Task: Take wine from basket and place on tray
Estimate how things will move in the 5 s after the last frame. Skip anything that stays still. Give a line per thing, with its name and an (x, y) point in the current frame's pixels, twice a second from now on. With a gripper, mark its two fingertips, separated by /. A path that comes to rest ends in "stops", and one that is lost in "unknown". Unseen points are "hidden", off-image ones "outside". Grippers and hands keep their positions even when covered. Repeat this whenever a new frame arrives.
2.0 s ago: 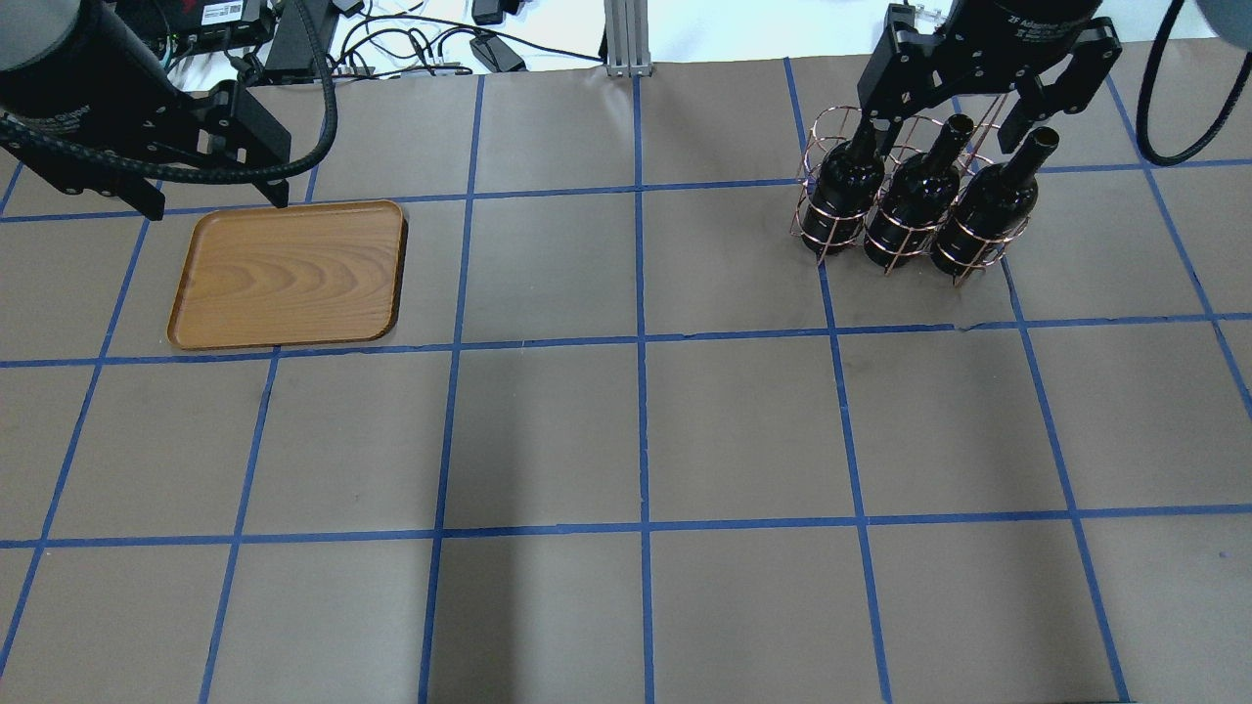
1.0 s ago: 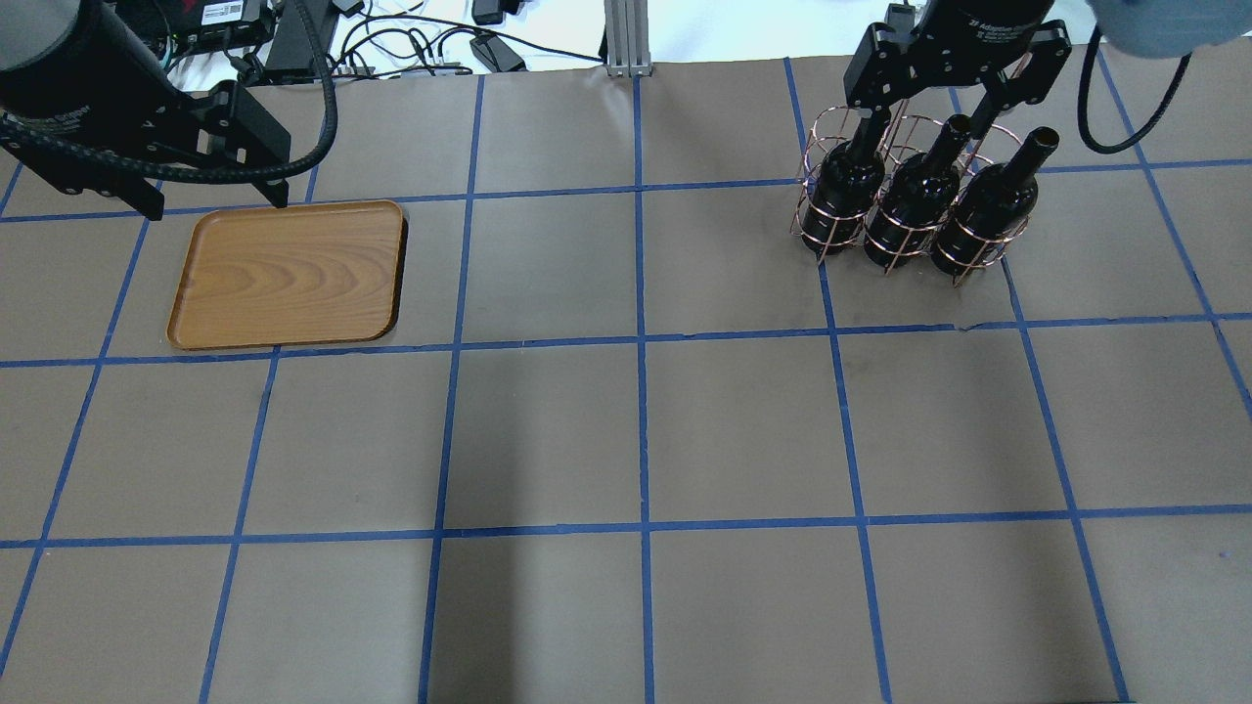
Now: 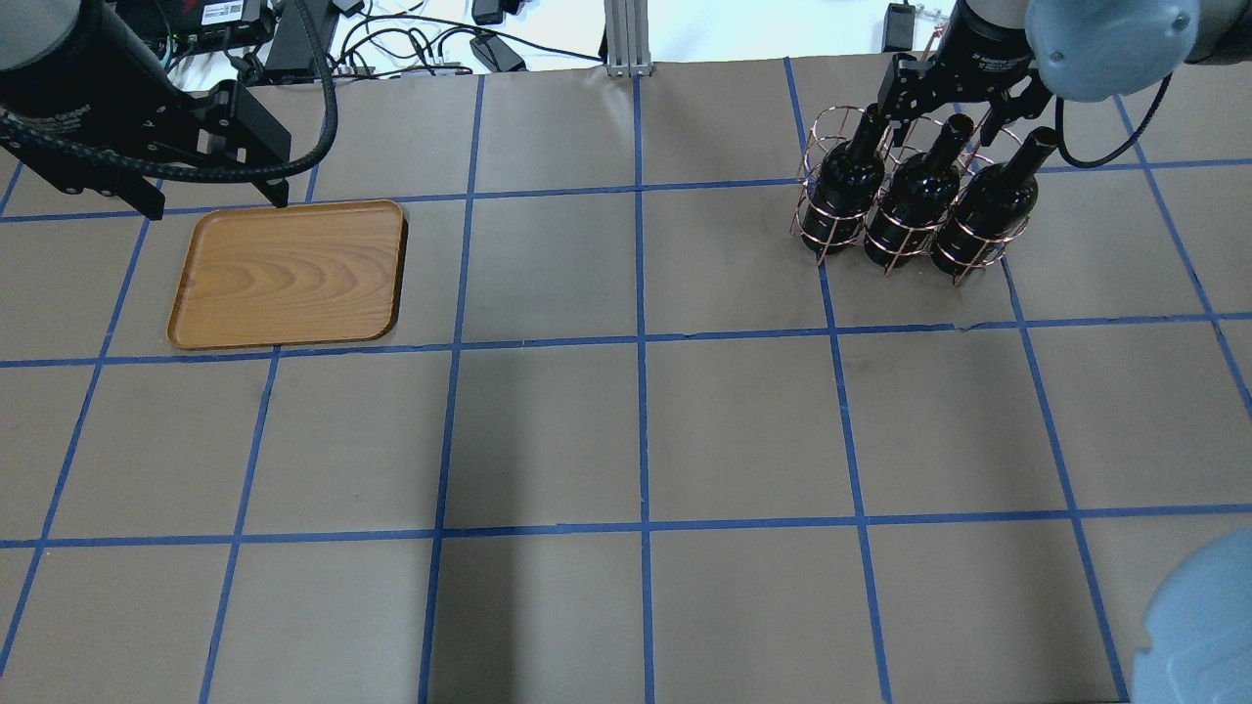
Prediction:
dark wine bottle: (915, 198) (915, 198) (915, 198) (915, 198) (919, 196) (924, 183) (954, 146) (864, 178) (649, 246) (615, 272) (580, 298)
robot's right gripper: (904, 135)/(987, 136) (910, 139)/(986, 140) (937, 143)/(1002, 146) (936, 143)/(988, 147) (941, 147)/(979, 149) (941, 133)/(971, 135) (988, 82)/(1025, 84) (880, 114)/(921, 116) (637, 198)/(671, 200) (569, 260)/(600, 262) (561, 269)/(604, 270)

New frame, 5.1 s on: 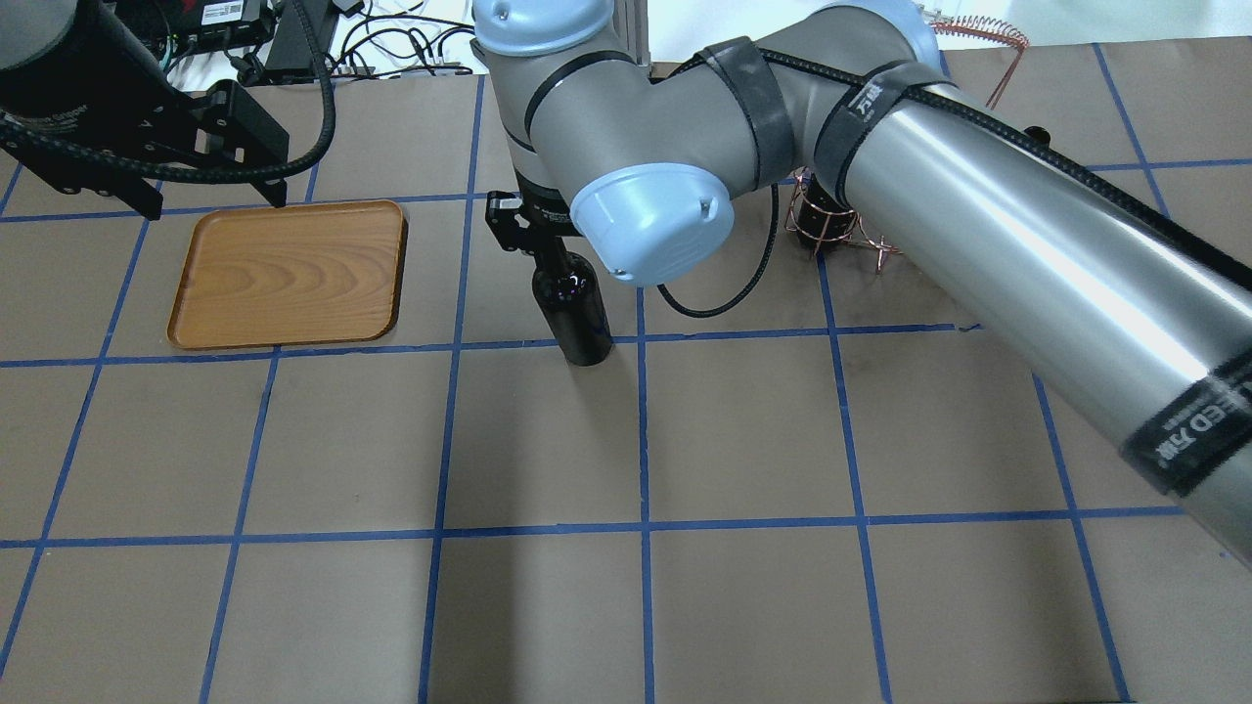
robot's left gripper: (164, 210)/(279, 198) (163, 210)/(278, 198) (163, 210)/(279, 198) (163, 210)/(278, 198) (162, 210)/(277, 197) (162, 210)/(277, 197) (163, 210)/(278, 198) (162, 210)/(277, 197) (161, 210)/(276, 198) (225, 212)/(331, 193) (401, 213)/(495, 192)
robot's right gripper: (554, 261)/(611, 263) (653, 170)/(745, 171) (830, 137)/(939, 124) (864, 157)/(974, 142) (859, 173)/(969, 162) (863, 184)/(974, 174) stops

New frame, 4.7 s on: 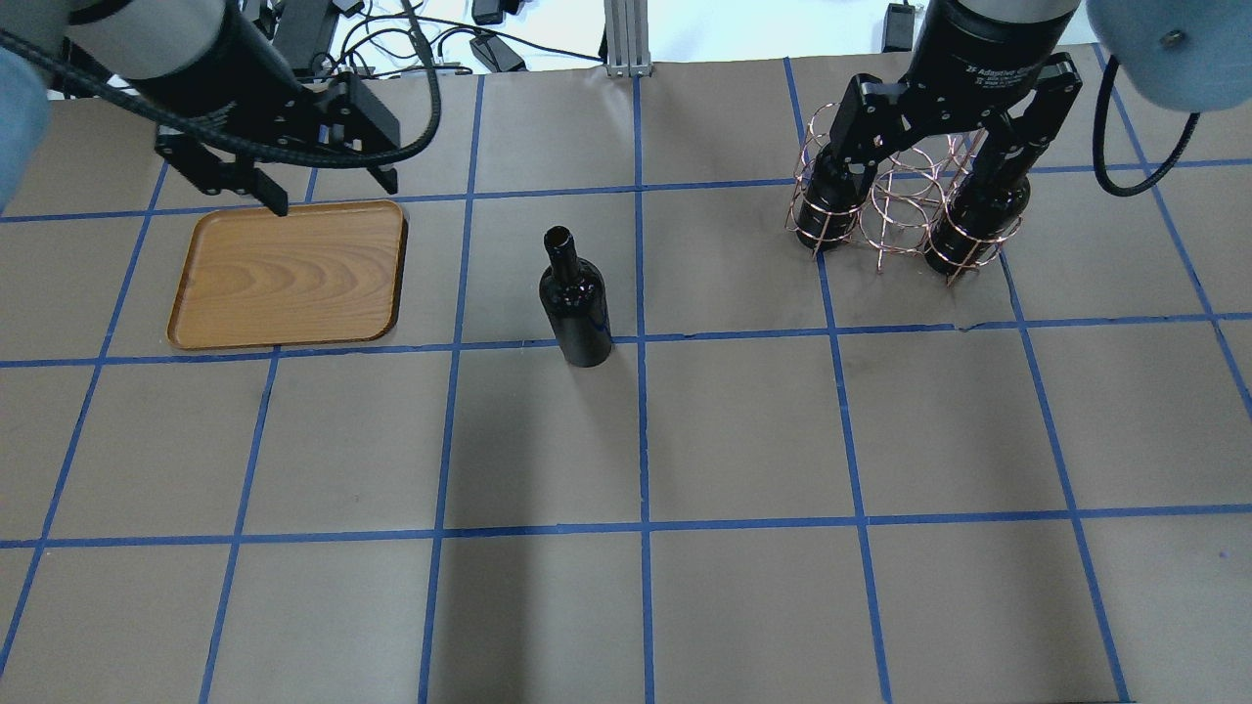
dark wine bottle: (573, 303) (573, 303) (573, 303) (573, 303) (539, 285) (463, 257) (289, 248) (218, 254) (228, 237) (236, 234) (241, 231)
robot's left gripper: (287, 207)/(388, 186) (445, 223)/(536, 203) (510, 244)/(594, 228) (528, 255)/(589, 246) (540, 249)/(570, 244) (424, 203)/(455, 199) (230, 189)/(261, 187) (142, 201)/(171, 198) (157, 182)/(185, 179) (168, 185)/(195, 183) (149, 175)/(204, 171)

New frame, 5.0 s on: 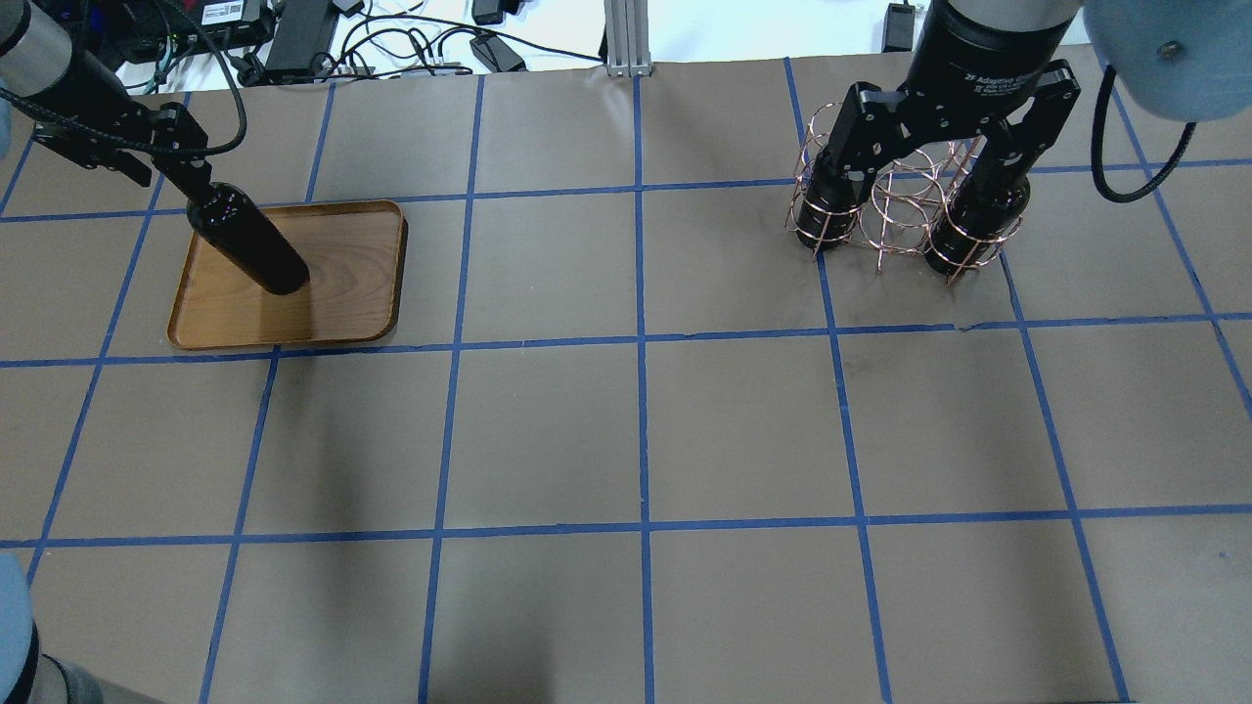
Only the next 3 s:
robot's left gripper: (151, 177)/(203, 173) (132, 137)/(223, 134) (184, 124)/(291, 116) (197, 131)/(307, 126) (190, 135)/(303, 131) (188, 137)/(301, 133) (185, 147)/(299, 143)

